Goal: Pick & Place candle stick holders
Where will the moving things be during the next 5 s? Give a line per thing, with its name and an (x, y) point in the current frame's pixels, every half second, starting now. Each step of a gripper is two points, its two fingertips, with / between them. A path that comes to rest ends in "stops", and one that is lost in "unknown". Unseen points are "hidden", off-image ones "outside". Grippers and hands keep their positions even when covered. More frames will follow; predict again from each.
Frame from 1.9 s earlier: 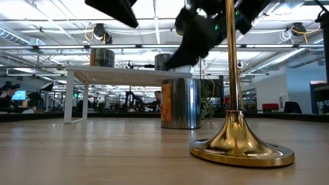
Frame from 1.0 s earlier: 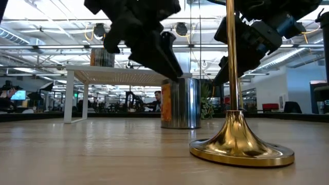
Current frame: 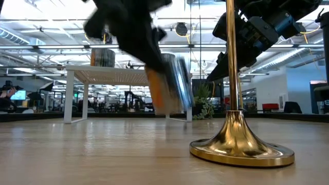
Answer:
metal can with orange label: (170, 86) (151, 27) (140, 51) (137, 61) stops
gold candlestick holder: (235, 98) (235, 98) (235, 98) (235, 98) (235, 98) (235, 98) (235, 98) (235, 98) (235, 98) (235, 75) (172, 18)
robot's left gripper: (165, 68)/(165, 68) (149, 2)/(149, 2) (144, 39)/(144, 39) (143, 55)/(143, 55) (140, 56)/(142, 56) (138, 40)/(139, 39) outside outside outside outside outside
robot's right gripper: (213, 74)/(210, 77) (211, 73)/(209, 76) (212, 73)/(209, 76) (214, 77)/(211, 79) (212, 74)/(209, 77) (222, 56)/(214, 60) (247, 1)/(221, 21) outside outside outside outside

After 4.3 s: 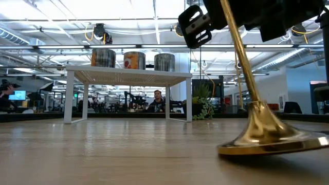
gold candlestick holder: (256, 94) (193, 37) (171, 31) (169, 37) stops
robot's right gripper: outside outside (165, 4)/(165, 4) (162, 29)/(162, 30) (161, 29)/(163, 32) (164, 26)/(166, 31) (176, 31)/(178, 37) (179, 10)/(178, 19) (179, 6)/(178, 15) stops

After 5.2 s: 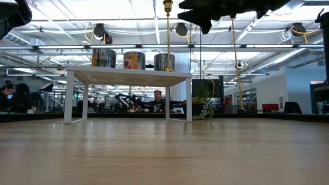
gold candlestick holder: hidden hidden hidden hidden (58, 45) (101, 30) (98, 34) stops
robot's left gripper: outside outside outside outside outside outside (106, 13)/(107, 13) (108, 20)/(109, 19) (108, 22)/(109, 20) (106, 23)/(110, 19) (102, 26)/(106, 20)

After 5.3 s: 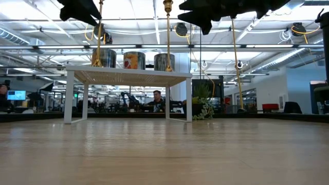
black candlestick holder: hidden hidden hidden hidden hidden hidden (307, 69) (275, 46) (228, 20) (209, 45) (212, 73)
robot's left gripper: (98, 25)/(101, 19) (86, 19)/(87, 11) (81, 8)/outside (80, 5)/outside (82, 4)/outside (84, 0)/outside (85, 0)/outside (84, 1)/outside (84, 1)/outside (84, 1)/outside (87, 6)/outside
robot's right gripper: (179, 7)/(178, 16) (190, 13)/(187, 22) outside/(242, 9) outside outside outside outside outside outside (204, 0)/(201, 7) (193, 43)/(192, 48)

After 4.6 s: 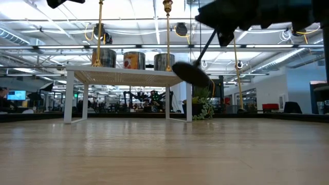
black candlestick holder: (205, 50) (214, 79) (213, 84) (212, 85) (211, 85) (199, 66) (163, 32) (136, 29) (137, 42) (139, 43) (141, 42)
robot's left gripper: (85, 2)/outside (88, 7)/outside stops
robot's right gripper: (199, 12)/(197, 17) (193, 48)/(192, 52) (194, 49)/(191, 55) (208, 60)/(201, 66) (209, 73)/(205, 76) (199, 64)/(199, 65) (163, 5)/(163, 6) (131, 21)/(131, 21) (136, 40)/(137, 40) stops

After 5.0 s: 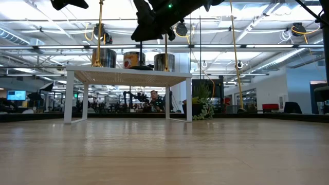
black candlestick holder: (141, 42) (141, 41) (142, 41) (136, 38) (134, 41) (135, 44) stops
robot's right gripper: (135, 39)/(138, 40) (132, 34)/(137, 36) (135, 36)/(140, 37) (132, 24)/(132, 24) (131, 37)/(131, 37) (130, 38)/(132, 39) (126, 36)/(132, 39) (131, 38)/(137, 39) (135, 42)/(141, 42) (161, 21)/(165, 21) (180, 37)/(184, 39)

